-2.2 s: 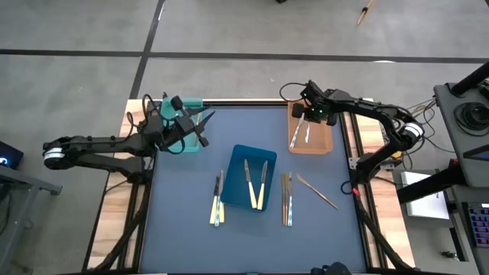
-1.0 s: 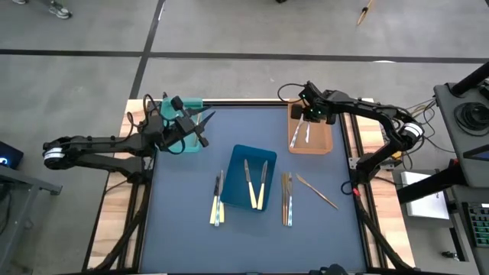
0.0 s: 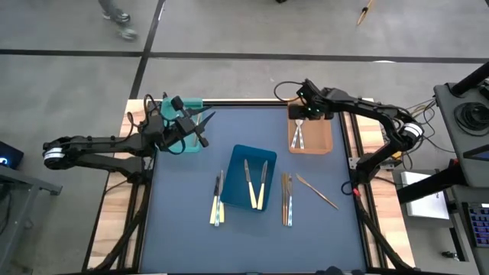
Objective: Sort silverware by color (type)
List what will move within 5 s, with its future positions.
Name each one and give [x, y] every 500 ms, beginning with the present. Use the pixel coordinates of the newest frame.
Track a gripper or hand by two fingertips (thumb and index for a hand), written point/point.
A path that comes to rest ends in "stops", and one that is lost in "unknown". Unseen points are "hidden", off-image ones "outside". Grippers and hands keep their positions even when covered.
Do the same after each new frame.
knife with blue patterned handle: [300, 126] [300, 126] [300, 126] [300, 126] [301, 126] [303, 126] [306, 126] [312, 128] stops
human hand: outside outside outside [194, 13]/[191, 18] [274, 10]/[270, 17] outside outside [323, 15]/[318, 21] [313, 15]/[309, 21] stops
robot's left gripper: [213, 107]/[215, 111] [213, 107]/[215, 111] [208, 100]/[211, 104] [203, 94]/[206, 98] [203, 95]/[206, 98] [203, 95]/[206, 98] [203, 95]/[206, 98] [204, 95]/[207, 99] [204, 95]/[207, 99] [203, 95]/[207, 98] [208, 106]/[211, 109]
robot's right gripper: [301, 116]/[305, 116] [305, 121]/[309, 121] [300, 129]/[307, 127] [299, 134]/[305, 132] [299, 135]/[303, 134] [301, 134]/[302, 134] [306, 129]/[306, 129] [313, 130]/[314, 130] [314, 130]/[315, 130] [310, 127]/[315, 127] [301, 118]/[304, 117]

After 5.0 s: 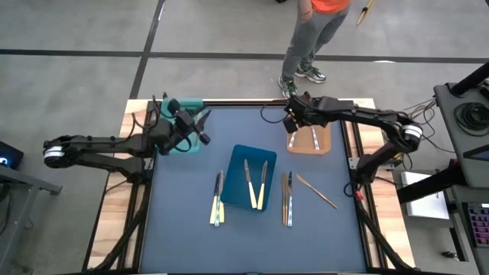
knife with cream handle: [215, 200] [215, 200] [215, 200] [215, 200] [215, 200] [215, 200] [215, 200] [215, 200] [212, 196] [209, 196] [202, 194]
human hand: [312, 15]/[307, 22] [313, 13]/[308, 20] [328, 4]/[325, 9] outside outside outside outside outside outside outside outside
robot's left gripper: [208, 106]/[211, 109] [219, 122]/[220, 126] [211, 154]/[213, 157] [206, 195]/[209, 197] [205, 203]/[208, 205] [210, 200]/[213, 203] [212, 199]/[216, 202] [211, 199]/[216, 203] [208, 199]/[213, 203] [206, 200]/[209, 202] [203, 200]/[204, 200]
robot's right gripper: [301, 118]/[304, 117] [285, 126]/[288, 124] [282, 130]/[284, 127] stops

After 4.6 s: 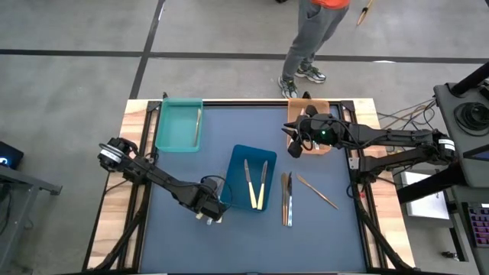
knife with cream handle: [208, 196] [201, 194] [198, 187] [217, 175] [238, 170] [244, 173] [244, 179] stops
robot's left gripper: [207, 201]/[208, 202] [198, 197]/[200, 198] [196, 189]/[197, 190] [215, 178]/[217, 179] [235, 173]/[236, 174] [242, 177]/[243, 177] [241, 183]/[242, 183] [238, 180]/[239, 181] [236, 179]/[238, 179] [238, 179]/[240, 180] [238, 183]/[240, 183]
robot's right gripper: [282, 129]/[283, 126] [282, 129]/[283, 126] [282, 129]/[283, 126] [282, 129]/[283, 126] [287, 133]/[289, 130] [295, 130]/[296, 127] [300, 128]/[302, 125] stops

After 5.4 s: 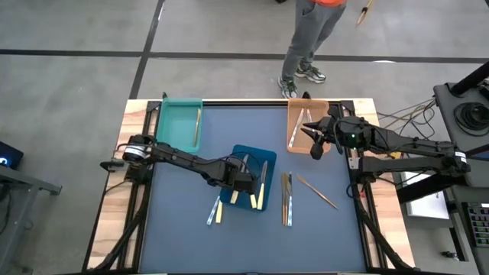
human hand: outside outside outside [294, 15]/[291, 26] [326, 7]/[324, 13] outside outside outside outside outside outside
robot's left gripper: [237, 183]/[239, 184] [237, 183]/[240, 184] [238, 175]/[240, 178] [240, 164]/[240, 164] [237, 153]/[237, 153] [227, 133]/[227, 133] [214, 136]/[214, 136] [205, 132]/[205, 132] stops
robot's right gripper: [300, 129]/[302, 126] [300, 129]/[302, 126] [300, 128]/[301, 125] [294, 133]/[296, 131] [279, 144]/[281, 141] [266, 143]/[268, 141] [255, 152]/[257, 149] [251, 162]/[253, 160] [248, 164]/[248, 164] stops

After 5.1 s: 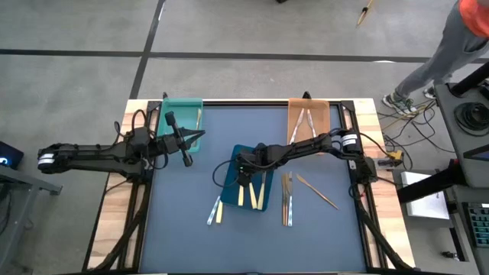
robot's right gripper: [246, 165]/[246, 165] [248, 166]/[248, 166] [253, 166]/[253, 166] [258, 166]/[258, 166] [259, 165]/[259, 165] [258, 161]/[258, 161] [274, 156]/[274, 156] [291, 174]/[291, 174] [312, 183]/[312, 183] [314, 187]/[315, 186] [310, 189]/[315, 185]

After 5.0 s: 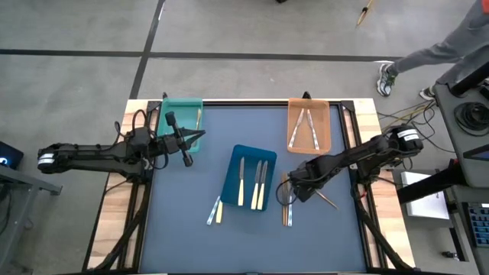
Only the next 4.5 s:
slim gold knife: [316, 191] [317, 192] [313, 190] [297, 174] [274, 171] [261, 178] [257, 174] [255, 169] [255, 168] [255, 164]
robot's left gripper: [205, 132]/[205, 132] [205, 132]/[205, 132] [205, 131]/[205, 131] [206, 138]/[206, 138] [209, 157]/[209, 157] [239, 169]/[239, 169] [253, 178]/[247, 183] [256, 177]/[248, 184] [254, 177]/[254, 178] [260, 171]/[260, 171]
robot's right gripper: [310, 189]/[315, 185] [310, 189]/[312, 187] [308, 186]/[308, 186] [294, 171]/[294, 171] [267, 171]/[267, 171] [257, 180]/[257, 180] [254, 180]/[253, 180] [251, 172]/[251, 172] [250, 171]/[250, 171] [249, 169]/[249, 165]

